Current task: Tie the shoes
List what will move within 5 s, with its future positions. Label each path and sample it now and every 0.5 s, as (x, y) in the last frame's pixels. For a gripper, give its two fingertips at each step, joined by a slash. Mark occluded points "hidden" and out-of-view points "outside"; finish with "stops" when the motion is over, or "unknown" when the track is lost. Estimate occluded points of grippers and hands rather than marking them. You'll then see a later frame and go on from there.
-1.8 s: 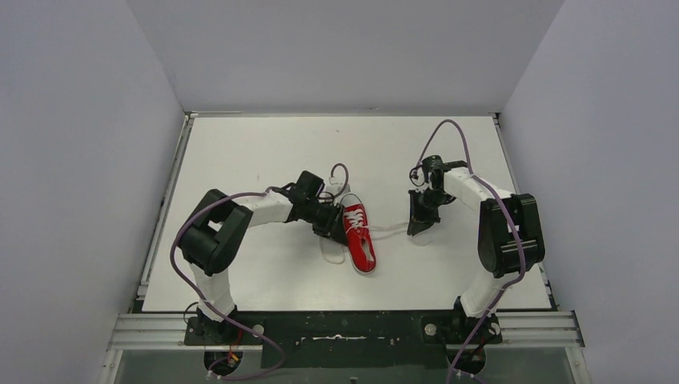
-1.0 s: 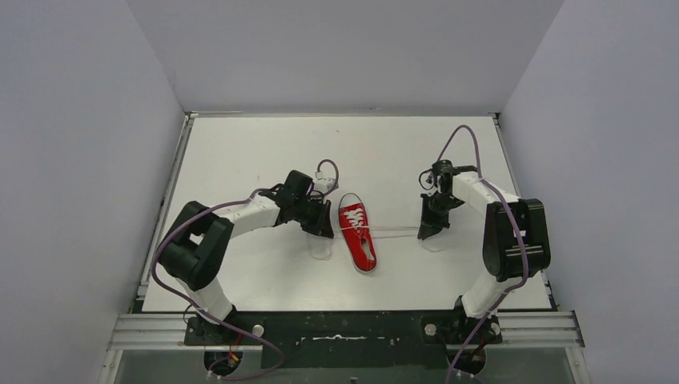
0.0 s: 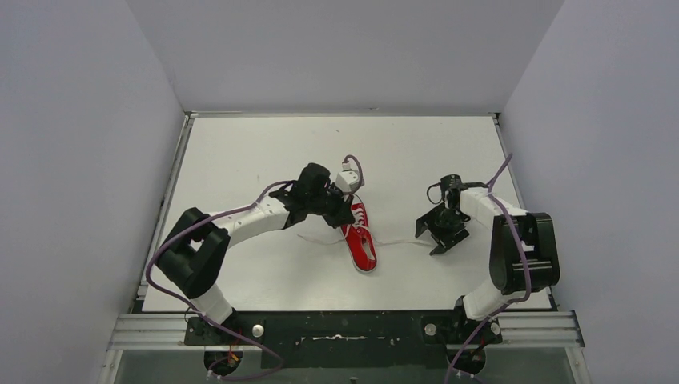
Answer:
robot's right gripper: (418, 236)/(432, 253) (407, 201)/(409, 202) (314, 190)/(315, 190) (326, 236)/(328, 237) (321, 228)/(334, 233) (354, 189)/(368, 195) (350, 240)/(362, 221) (324, 258)/(325, 238) (326, 247)/(324, 234) (323, 242)/(323, 240) (325, 243)/(329, 236)

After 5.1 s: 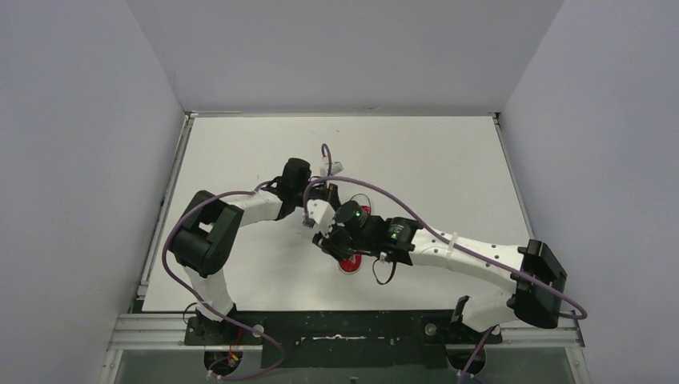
robot's left gripper: (351, 220)/(351, 221) (351, 219)/(352, 219) (352, 219)/(352, 219) (350, 219)/(350, 219) (349, 222)/(349, 222) (351, 218)/(351, 218) (349, 218)/(349, 218) (347, 223)/(347, 223) (345, 226)/(345, 226) (341, 234)/(341, 234) (330, 232)/(339, 232)
robot's right gripper: (323, 249)/(328, 239) (331, 246)/(332, 230) (327, 239)/(327, 236) (318, 239)/(318, 237) (347, 226)/(349, 225) (378, 257)/(380, 258) (383, 255)/(392, 260) (361, 243)/(370, 241) (361, 239)/(362, 239) stops

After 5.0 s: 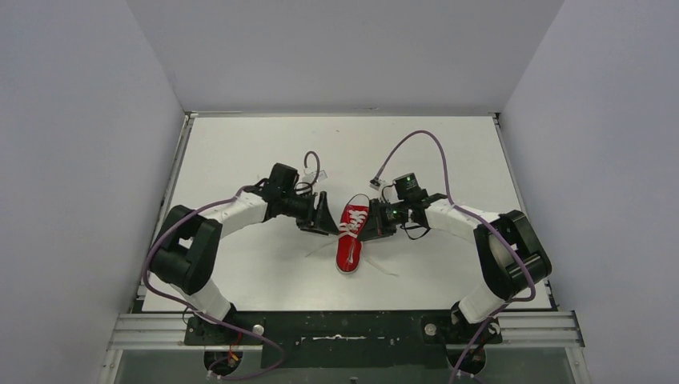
robot's left gripper: (330, 233)/(338, 232) (341, 223)/(351, 222) (350, 229)/(354, 228) (355, 231)/(359, 231) (354, 232)/(360, 231) (356, 233)/(356, 233) (354, 228)/(354, 228) (354, 226)/(354, 226) (353, 226)/(353, 226) (352, 228)/(353, 228) (356, 232)/(358, 232)
robot's right gripper: (358, 239)/(359, 239) (358, 240)/(359, 240) (357, 237)/(359, 237) (358, 239)/(360, 239) (360, 240)/(361, 240) (360, 241)/(361, 241) (358, 238)/(361, 238) (354, 222)/(360, 221) (357, 224)/(359, 224) (363, 226)/(365, 226) (365, 225)/(366, 225)

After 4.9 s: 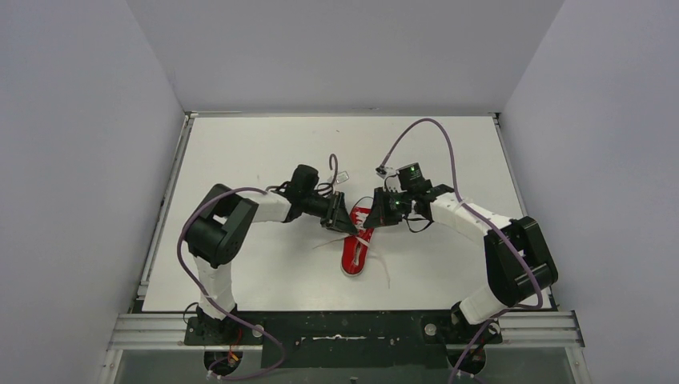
robot's left gripper: (356, 233)/(358, 232) (359, 229)/(361, 228) (366, 231)/(368, 231) stops
robot's right gripper: (365, 225)/(366, 225) (368, 227)/(370, 227) (370, 225)/(371, 225) (378, 228)/(386, 227) (374, 243)/(381, 242) (376, 238)/(378, 238) (375, 232)/(377, 232) (374, 231)/(376, 231) (374, 224)/(380, 225) (369, 226)/(373, 227) (369, 222)/(370, 222)

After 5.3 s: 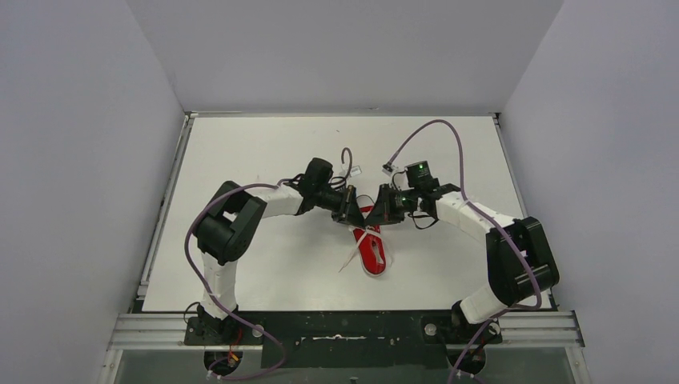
robot's left gripper: (368, 227)/(368, 227) (368, 226)/(369, 226) (371, 224)/(371, 224) (371, 225)/(371, 225) (370, 225)/(370, 225) (370, 225)/(371, 225) (369, 225)/(370, 225) (359, 230)/(361, 229) (360, 231)/(360, 230) (358, 234)/(358, 234) (355, 238)/(355, 238)
robot's right gripper: (364, 223)/(365, 223) (358, 220)/(365, 223) (377, 209)/(380, 210) (371, 223)/(373, 224) (368, 220)/(371, 222) (366, 219)/(370, 222) (368, 222)/(370, 223) (370, 224)/(371, 224) (378, 214)/(379, 215) (388, 208)/(390, 208) (396, 218)/(398, 219)

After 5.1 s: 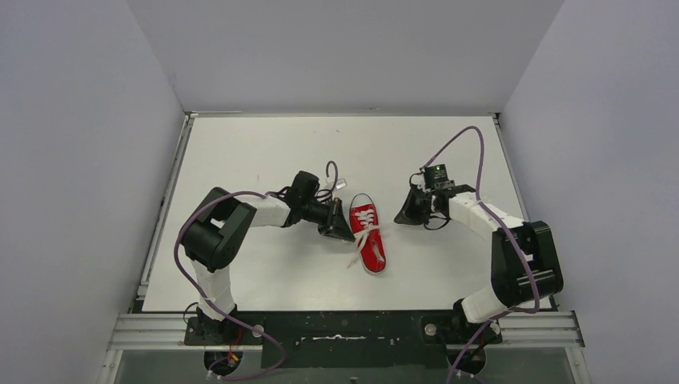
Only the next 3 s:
robot's left gripper: (354, 239)/(354, 239) (347, 252)/(348, 252) (348, 253)/(349, 253) (349, 254)/(350, 254) (347, 254)/(348, 254) (317, 241)/(330, 245) (217, 177)/(255, 185)
robot's right gripper: (397, 220)/(399, 220) (401, 215)/(406, 217) (358, 218)/(370, 221) (367, 225)/(369, 226) (381, 226)/(382, 226) (387, 207)/(411, 210) (454, 169)/(499, 170)

